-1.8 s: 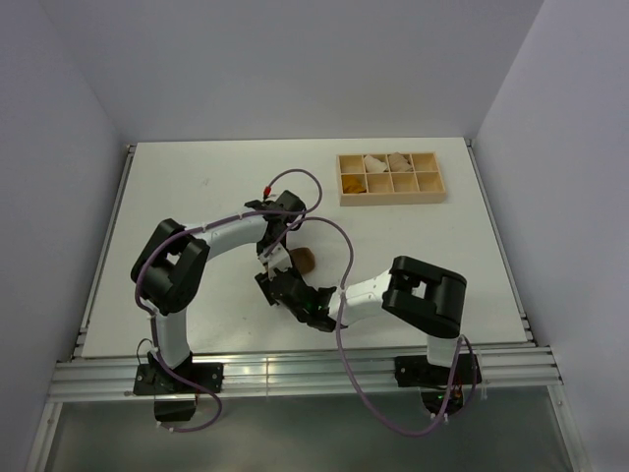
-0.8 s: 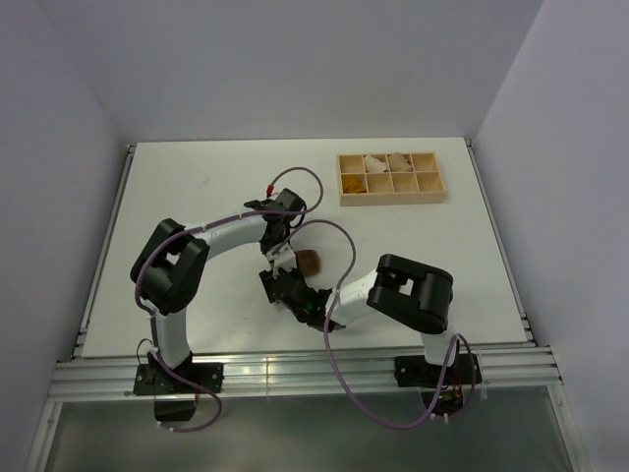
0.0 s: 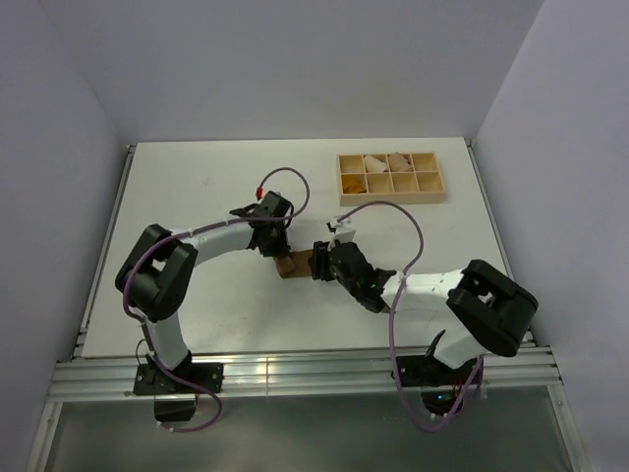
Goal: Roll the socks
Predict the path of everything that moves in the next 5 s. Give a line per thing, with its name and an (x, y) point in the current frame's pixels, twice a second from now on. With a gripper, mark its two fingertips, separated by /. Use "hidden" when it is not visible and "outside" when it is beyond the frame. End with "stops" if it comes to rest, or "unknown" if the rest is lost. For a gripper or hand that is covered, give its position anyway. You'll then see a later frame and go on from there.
robot's left gripper: (281, 256)/(287, 255) (285, 258)/(291, 255) (286, 263)/(292, 261) (273, 272)/(279, 269) (277, 273)/(283, 271) (285, 276)/(292, 274) stops
robot's right gripper: (309, 260)/(323, 257) (303, 254)/(315, 251) (290, 244)/(301, 240) (288, 247)/(298, 243) (288, 246)/(298, 242) (288, 246)/(300, 242) (306, 246)/(320, 244) (318, 246)/(328, 246) (305, 271)/(318, 268) (288, 281)/(301, 276) (292, 279)/(292, 279)

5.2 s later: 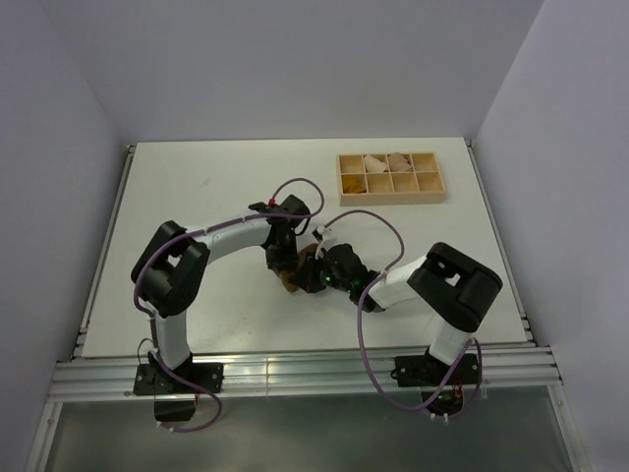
brown sock: (300, 267) (294, 268) (290, 268) (290, 268) (290, 268) (289, 268) (288, 263) (289, 254) stops
robot's left gripper: (280, 271)/(290, 270) (253, 272)/(273, 258) (260, 280)/(274, 265) (265, 281)/(276, 266) (271, 279)/(279, 266) (275, 274)/(276, 272) (273, 261)/(274, 261) (271, 252)/(271, 252) stops
robot's right gripper: (291, 278)/(291, 278) (288, 277)/(288, 277) (285, 277)/(285, 277) (284, 277)/(284, 277) (284, 277)/(284, 277) (284, 278)/(284, 278) (299, 259)/(304, 258) (307, 260)/(311, 260) (283, 257)/(295, 254) (267, 270)/(283, 261) (265, 266)/(283, 256)

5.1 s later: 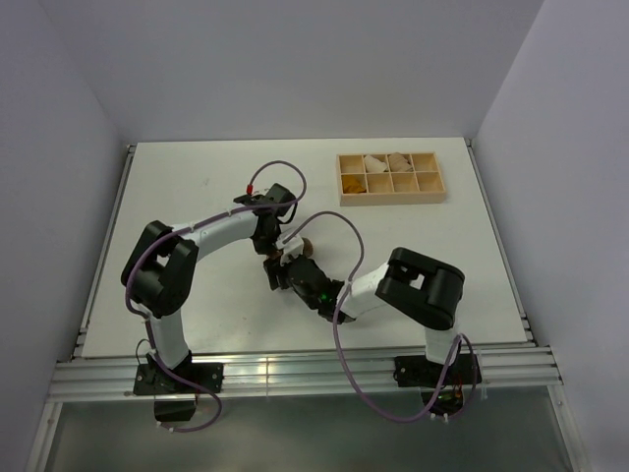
brown sock: (290, 253) (290, 253) (290, 254) (286, 258) (282, 262) (283, 265) (285, 265) (287, 264) stops
robot's left gripper: (272, 253)/(272, 253) (273, 254)/(273, 254) (266, 255)/(273, 252) (243, 257)/(260, 244) (247, 273)/(259, 259) (260, 268)/(270, 256) (266, 274)/(276, 263) (269, 270)/(278, 259) (272, 268)/(281, 258) (277, 263)/(278, 261) (280, 257)/(280, 257)
robot's right gripper: (264, 265)/(282, 255) (266, 261)/(274, 257) (270, 258)/(270, 258) (272, 262)/(272, 262) (281, 267)/(281, 267) (283, 269)/(283, 269) (286, 269)/(286, 269) (288, 269)/(288, 269) (291, 268)/(291, 268) (290, 268)/(290, 268) (294, 262)/(305, 263)

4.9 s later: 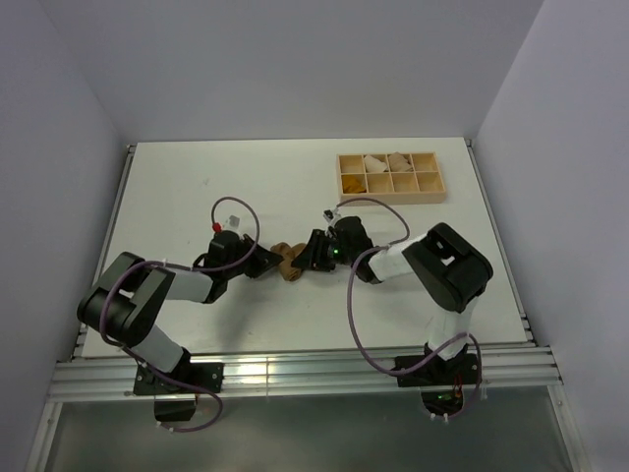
brown sock: (289, 261) (288, 256) (286, 254) (286, 254) (285, 253) (282, 251) (280, 249) stops
robot's left gripper: (280, 258)/(280, 258) (277, 253)/(277, 253) (275, 252)/(275, 252) (276, 254)/(276, 254) (276, 254)/(276, 254) (259, 265)/(279, 251) (248, 266)/(264, 247) (256, 266)/(269, 249) (261, 263)/(273, 247) (267, 257)/(276, 243) (272, 248)/(273, 248)
robot's right gripper: (293, 263)/(300, 264) (286, 272)/(303, 261) (278, 277)/(295, 261) (269, 274)/(285, 259) (277, 267)/(283, 262) (279, 262)/(284, 259) (279, 258)/(283, 255) (278, 255)/(281, 255) stops

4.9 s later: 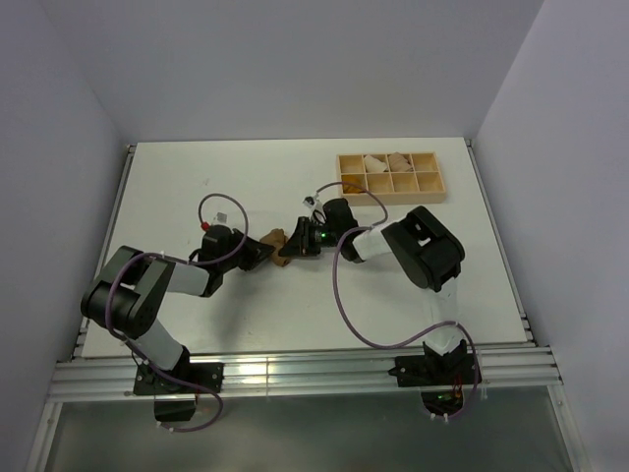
robot's left gripper: (272, 249)/(272, 248) (274, 247)/(274, 247) (274, 247)/(274, 247) (274, 247)/(274, 247) (271, 247)/(274, 244) (256, 262)/(267, 244) (263, 256)/(273, 239) (265, 245)/(275, 228) (266, 241)/(276, 225) (268, 239)/(277, 224) (270, 239)/(275, 231)
robot's right gripper: (281, 254)/(283, 254) (282, 254)/(298, 246) (274, 262)/(288, 247) (276, 263)/(287, 249) (280, 253)/(280, 253) (285, 250)/(285, 250) stops

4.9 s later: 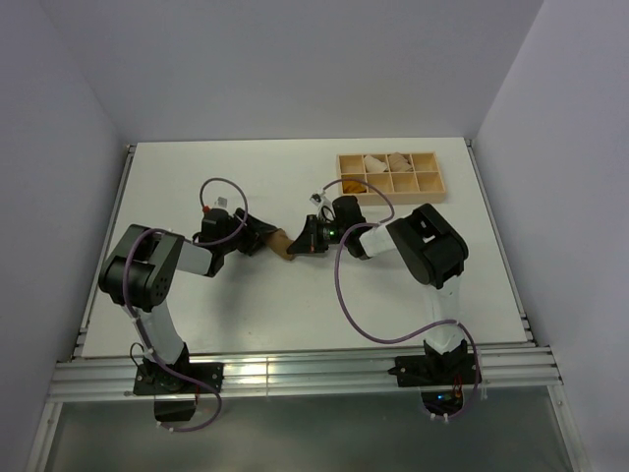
brown sock: (281, 244) (282, 244) (284, 244) (285, 243) (285, 243) (285, 243) (285, 243) (285, 243) (283, 244) (291, 253) (321, 227)
robot's left gripper: (268, 239)/(276, 229) (271, 236)/(272, 235) (273, 236)/(274, 236) (273, 237)/(274, 236) (272, 238)/(273, 237) (272, 238)/(273, 237) (273, 238)/(274, 237) (274, 238)/(275, 237) (273, 238)/(274, 237) (235, 238)/(252, 222) (193, 226)/(210, 208)
robot's right gripper: (289, 252)/(289, 252) (289, 251)/(289, 251) (293, 250)/(301, 249) (294, 241)/(310, 229) (276, 251)/(287, 229) (276, 253)/(287, 232) (274, 260)/(285, 241) (277, 259)/(288, 242) (283, 249)/(284, 248) (291, 258)/(295, 254) (319, 234)/(323, 230)

